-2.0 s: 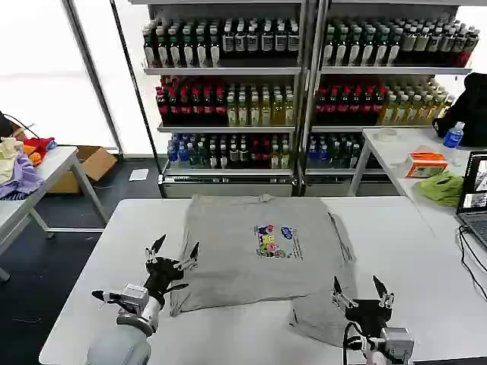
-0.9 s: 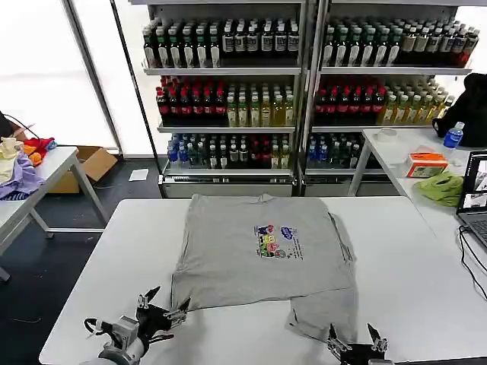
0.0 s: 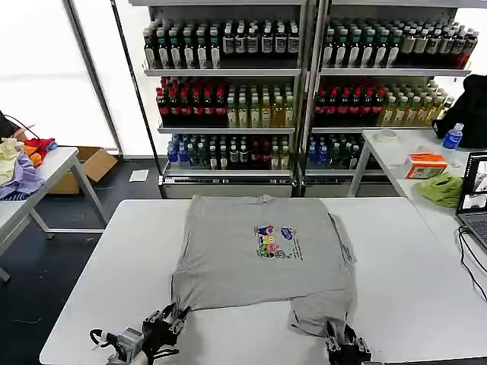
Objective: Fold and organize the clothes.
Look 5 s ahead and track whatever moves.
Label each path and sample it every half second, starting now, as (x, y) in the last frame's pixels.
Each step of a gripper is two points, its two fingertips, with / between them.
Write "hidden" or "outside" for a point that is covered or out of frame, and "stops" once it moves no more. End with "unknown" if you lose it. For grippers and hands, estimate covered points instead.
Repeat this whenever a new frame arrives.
gray printed shirt: (268, 257) (268, 256) (266, 246) (266, 235) (266, 234) (266, 232) (266, 231) (266, 231) (266, 233) (267, 235) (267, 243)
robot's left gripper: (184, 310)/(185, 310) (188, 305)/(188, 306) (194, 268)/(194, 268) (197, 237)/(197, 237) (187, 227)/(210, 230) (185, 222)/(208, 225) (184, 227)/(207, 231) (184, 238)/(207, 243) (194, 250)/(194, 250) (195, 258)/(196, 258) (189, 261)/(189, 261)
robot's right gripper: (336, 329)/(336, 329) (340, 304)/(340, 304) (350, 255)/(350, 255) (342, 228)/(342, 228) (321, 216)/(346, 216) (318, 211)/(342, 215) (329, 229)/(354, 233) (333, 247)/(359, 250) (348, 258)/(348, 258) (345, 264)/(345, 264) (342, 273)/(342, 273)

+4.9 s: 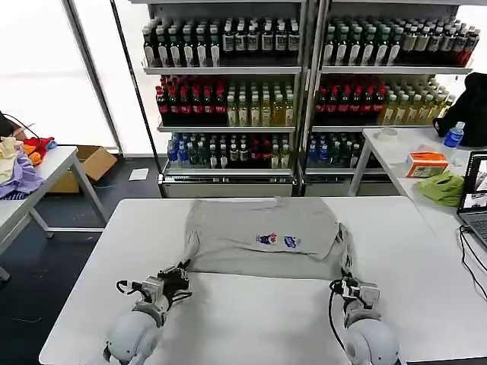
gray printed shirt: (267, 239) (266, 259) (270, 287) stops
robot's left gripper: (191, 260)/(191, 260) (183, 279)/(183, 279) (166, 304)/(194, 315) (167, 291)/(197, 301) (185, 238)/(211, 246) (197, 216)/(219, 223) (192, 219)/(214, 226) (188, 226)/(209, 232) (196, 237)/(196, 237) (198, 247)/(198, 247) (201, 241)/(201, 241)
robot's right gripper: (342, 269)/(342, 269) (357, 299)/(357, 299) (355, 330)/(391, 334) (368, 286)/(405, 291) (339, 229)/(368, 227) (315, 212)/(339, 208) (310, 211)/(332, 208) (308, 216)/(329, 214) (320, 222)/(320, 222) (323, 230)/(323, 230) (322, 221)/(322, 221)

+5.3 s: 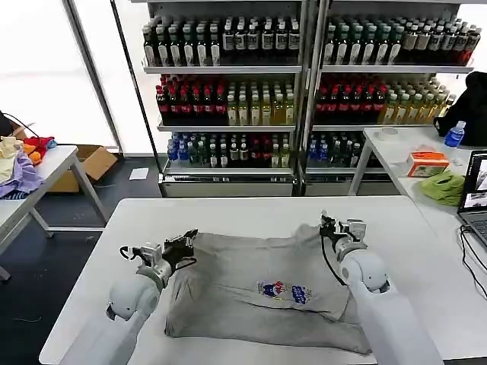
gray printed shirt: (270, 289) (270, 293) (270, 300) (270, 307) (270, 308) (270, 308) (270, 308) (271, 308) (212, 292) (153, 277) (147, 273)
robot's left gripper: (198, 229)/(198, 229) (195, 237)/(195, 237) (196, 260)/(196, 260) (195, 272)/(195, 272) (185, 265)/(209, 275) (176, 265)/(201, 271) (191, 281)/(191, 281) (191, 285)/(191, 285) (164, 269)/(164, 269) (53, 226)/(53, 226) (119, 230)/(119, 230)
robot's right gripper: (325, 211)/(325, 211) (336, 230)/(336, 230) (355, 267)/(355, 267) (355, 290)/(355, 290) (340, 296)/(369, 296) (356, 268)/(389, 270) (359, 254)/(394, 256) (364, 245)/(399, 247) (362, 236)/(397, 237) (359, 234)/(393, 236) (371, 238)/(407, 241)

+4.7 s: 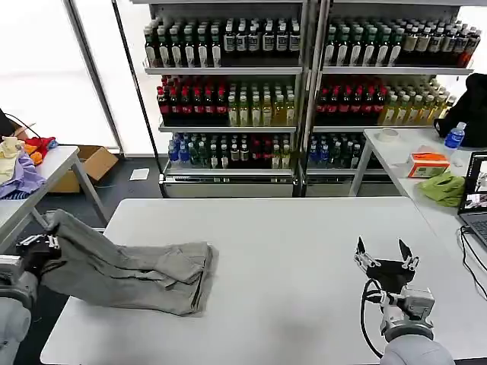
gray printed shirt: (129, 271) (158, 275) (162, 278) (167, 279) (168, 279) (169, 279) (169, 279) (168, 279) (167, 279) (145, 275) (148, 270)
robot's left gripper: (59, 223)/(59, 223) (156, 240)/(156, 240) (194, 252)/(197, 253) (201, 250)/(225, 255) (182, 234)/(207, 235) (142, 247)/(168, 249) (131, 255)/(157, 257) (140, 266)/(140, 266) (144, 271)/(144, 271) (131, 267)/(131, 267) (59, 232)/(59, 232)
robot's right gripper: (363, 235)/(398, 237) (377, 241)/(413, 245) (379, 250)/(416, 255) (379, 251)/(417, 256) (372, 251)/(408, 255) (366, 250)/(401, 253) (363, 252)/(398, 255) (364, 250)/(398, 253) (365, 250)/(400, 253) (365, 248)/(399, 251) (362, 249)/(395, 252)

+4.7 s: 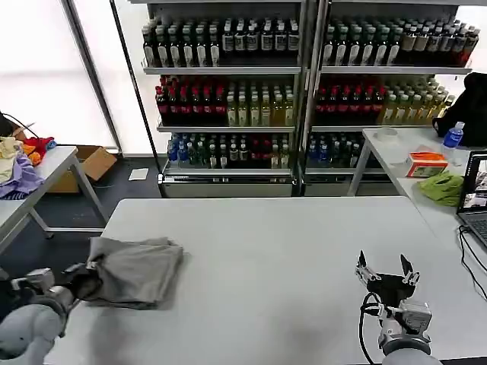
gray printed shirt: (132, 272) (159, 268) (187, 265) (213, 264) (234, 268) (238, 268) (238, 268) (244, 267) (261, 263) (286, 253) (286, 253)
robot's left gripper: (105, 255)/(105, 255) (64, 224)/(64, 224) (195, 241)/(195, 241) (242, 238)/(266, 245) (254, 229)/(278, 234) (201, 219)/(226, 223) (172, 220)/(197, 223) (164, 223)/(190, 226) (161, 224)/(187, 226) (162, 224)/(188, 227) (168, 228)/(194, 230)
robot's right gripper: (363, 248)/(397, 251) (364, 251)/(398, 255) (366, 261)/(399, 266) (357, 264)/(390, 268) (335, 264)/(365, 267) (294, 250)/(314, 253) (267, 250)/(285, 253) (275, 262)/(275, 262) (295, 252)/(295, 252) (307, 230)/(330, 227) (301, 234)/(325, 229)

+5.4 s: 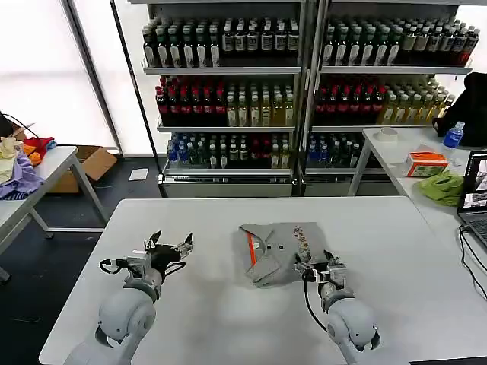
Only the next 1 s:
robot's right gripper: (296, 252)/(320, 248) (302, 252)/(326, 252) (369, 240)/(401, 241)

